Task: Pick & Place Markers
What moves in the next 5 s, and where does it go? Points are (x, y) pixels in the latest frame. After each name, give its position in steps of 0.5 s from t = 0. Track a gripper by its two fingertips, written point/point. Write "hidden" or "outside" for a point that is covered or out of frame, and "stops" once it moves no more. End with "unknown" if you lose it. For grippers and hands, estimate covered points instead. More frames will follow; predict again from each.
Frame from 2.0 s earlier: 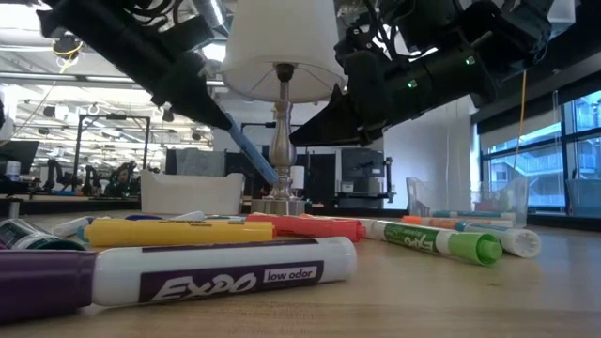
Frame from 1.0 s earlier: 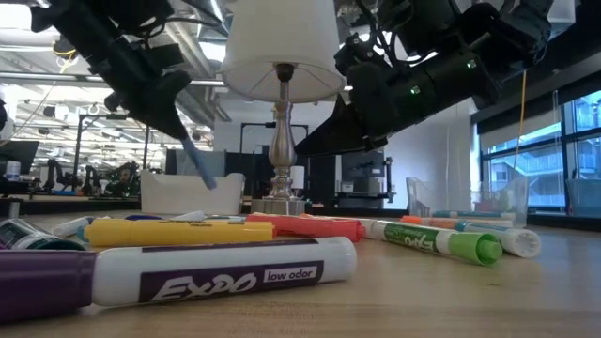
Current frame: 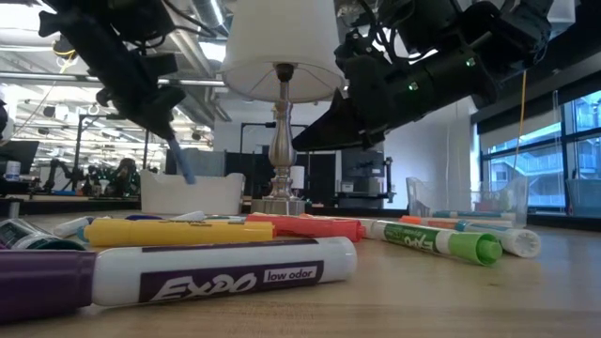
orange marker: (445, 223) (445, 223) (445, 223) (445, 223) (445, 223) (457, 211) (466, 166) hidden hidden hidden hidden
orange marker: (338, 222) (338, 222) (338, 222) (338, 222) (338, 222) (338, 222) (338, 222) (338, 222) (338, 222) (345, 222) (361, 212)
light green Expo marker: (437, 241) (437, 241) (437, 241) (437, 241) (437, 241) (437, 241) (437, 241) (437, 241) (437, 241) (445, 242) (453, 243)
robot's left gripper: (167, 136)/(171, 137) (161, 135)/(165, 137) (154, 141)/(165, 145) (176, 131)/(186, 133) (190, 133)/(197, 131) (188, 131)/(195, 131) (184, 143)/(189, 144) stops
robot's right gripper: (293, 145)/(296, 147) (293, 145)/(296, 146) (297, 152)/(300, 153) (359, 158)/(362, 157) (432, 226)/(438, 224) (446, 230)/(446, 228) (458, 161)/(458, 157) (459, 173)/(461, 162) (361, 177)/(367, 181) (332, 211)/(344, 215) (355, 238)/(361, 236)

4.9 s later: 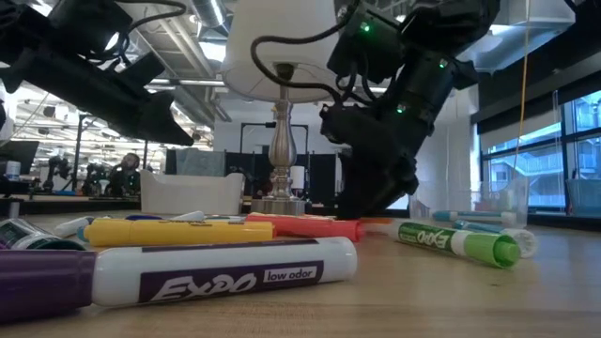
orange marker: (351, 222) (401, 176) (451, 130) (459, 149) (465, 184) hidden hidden hidden hidden hidden hidden
teal Expo marker: (496, 237) (496, 237) (496, 237) (496, 237) (496, 237) (496, 237) (495, 237) (494, 237) (461, 197) (441, 154) (461, 194)
light green Expo marker: (454, 243) (453, 243) (453, 243) (450, 243) (451, 243) (444, 243) (446, 243) (447, 243) (440, 243) (444, 243) (444, 243)
robot's left gripper: (187, 142)/(193, 143) (187, 142)/(194, 143) (188, 144)/(194, 145) (186, 143)/(193, 144) (186, 142)/(193, 143) (184, 141)/(192, 142) (208, 125)/(213, 125) (217, 112)/(222, 113) (218, 119)/(223, 120) (224, 124)/(227, 124) (225, 139)/(230, 140)
robot's right gripper: (342, 234)/(350, 234) (381, 216)/(382, 214) (444, 136)/(445, 132) (462, 153)/(462, 149) (459, 169)/(463, 156) (435, 189)/(430, 179) (513, 213)/(451, 204) (515, 256)/(478, 250) (466, 206)/(454, 203) (446, 153)/(446, 150) (459, 179)/(465, 171)

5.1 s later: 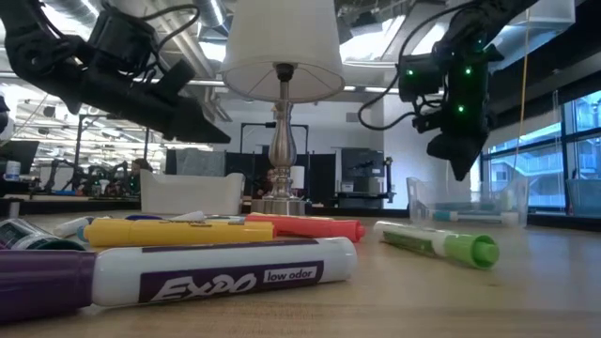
light green Expo marker: (437, 243) (445, 243) (448, 243) (445, 243) (453, 238) (463, 202) (456, 154) (460, 169) (464, 207) stops
neon yellow highlighter: (293, 221) (293, 221) (293, 221) (293, 221) (293, 221) (293, 221) (293, 221) (293, 221) (293, 221) (293, 221) (286, 209)
robot's left gripper: (226, 140)/(230, 141) (226, 144)/(230, 145) (229, 134)/(234, 135) (230, 136)/(234, 137) (230, 136)/(234, 137) (227, 145)/(230, 146) (223, 155)/(226, 156) (220, 159)/(224, 161) (230, 152)/(231, 151) (271, 178)/(263, 179) (277, 224)/(268, 226)
robot's right gripper: (459, 179)/(465, 171) (413, 171)/(422, 175) (432, 218)/(446, 229) (395, 211)/(409, 223) (423, 265)/(427, 266) (435, 205)/(437, 203) (434, 150)/(435, 146) (446, 167)/(448, 159) (410, 179)/(416, 176) (369, 156)/(372, 156) (367, 157)/(370, 156)

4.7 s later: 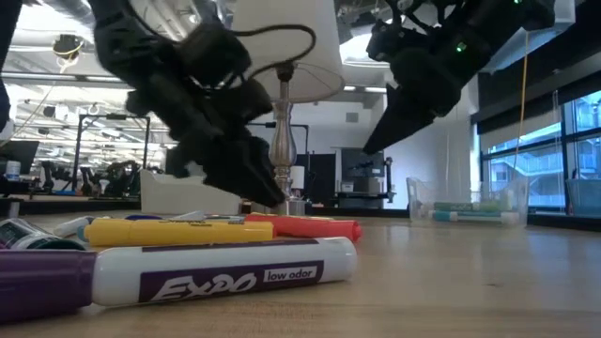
neon yellow highlighter: (293, 221) (282, 202) (271, 183) (257, 167) (229, 161) (202, 155) (186, 151) hidden hidden hidden hidden
red highlighter: (305, 227) (311, 228) (317, 228) stops
robot's left gripper: (285, 202)/(278, 206) (275, 229)/(268, 232) (279, 214)/(277, 215) (232, 156)/(232, 159) (185, 156)/(185, 159) (174, 138)/(176, 141) (173, 153)/(176, 158) (176, 166)/(180, 172) (165, 183)/(165, 187) (237, 147)/(230, 145) (314, 180)/(305, 182)
robot's right gripper: (365, 153)/(368, 151) (367, 157)/(370, 156) (371, 159)/(375, 156) (377, 168)/(382, 164) (377, 168)/(382, 164) (376, 171)/(380, 168) (370, 167)/(374, 166) (370, 167)/(374, 166) (372, 169)/(375, 168) (374, 172)/(377, 172) (377, 174)/(380, 174)

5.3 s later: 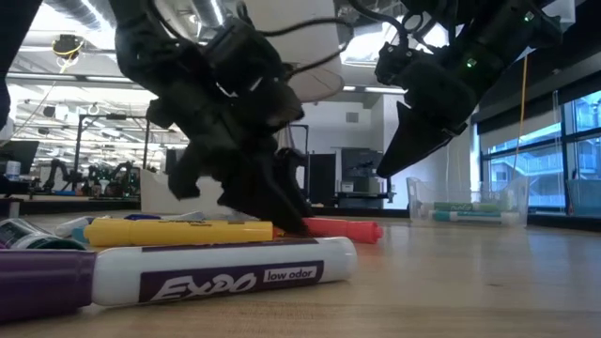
red highlighter: (321, 228) (319, 223) (255, 168) (196, 151) hidden hidden hidden hidden hidden hidden hidden
magenta highlighter: hidden hidden hidden hidden hidden hidden hidden hidden (13, 242) (86, 198) (159, 155)
yellow Sharpie highlighter: (178, 233) (163, 237) stops
dark green Expo marker: (34, 242) (28, 242) (28, 242) (28, 242) (28, 242) (28, 242) (28, 242) (28, 242) (62, 242) (64, 241) (67, 241)
robot's left gripper: (314, 227)/(304, 233) (308, 225)/(305, 228) (247, 166)/(246, 170) (190, 151)/(192, 154) (173, 162)/(177, 167) (171, 165)/(176, 171) (131, 174)/(119, 169) (17, 173)/outside outside (15, 208)/outside (177, 127)/(174, 133)
robot's right gripper: (379, 175)/(381, 175) (379, 175)/(382, 175) (381, 177)/(384, 176) (378, 174)/(382, 173) (373, 170)/(377, 170) (324, 122)/(330, 126) (326, 133)/(333, 137) (345, 142)/(349, 147) (343, 141)/(345, 144) (343, 141)/(346, 145) (357, 155)/(361, 158)

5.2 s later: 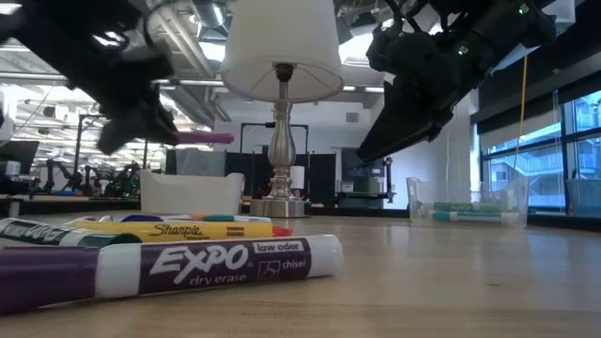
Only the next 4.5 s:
magenta highlighter: (188, 137) (184, 152) hidden hidden hidden hidden hidden hidden hidden hidden
purple Expo marker: (167, 269) (163, 263) (163, 263) (163, 263) (163, 263) (162, 261) (220, 225) (358, 154) (435, 151) (455, 205)
robot's left gripper: (179, 136)/(179, 142) (171, 148)/(173, 154) (177, 150)/(183, 160) (168, 177)/(170, 180) (177, 159)/(172, 159) (183, 160)/(188, 159) (192, 153)/(192, 150) (175, 198)/(175, 198) (183, 194)/(182, 193) (188, 184)/(185, 180)
robot's right gripper: (359, 157)/(362, 159) (360, 159)/(364, 160) (357, 156)/(361, 157) (337, 122)/(326, 132) (317, 146)/(276, 169) (276, 280)/(243, 267) (313, 279)/(303, 272) (389, 143)/(385, 139) (461, 148)/(462, 144) (468, 163)/(472, 150)

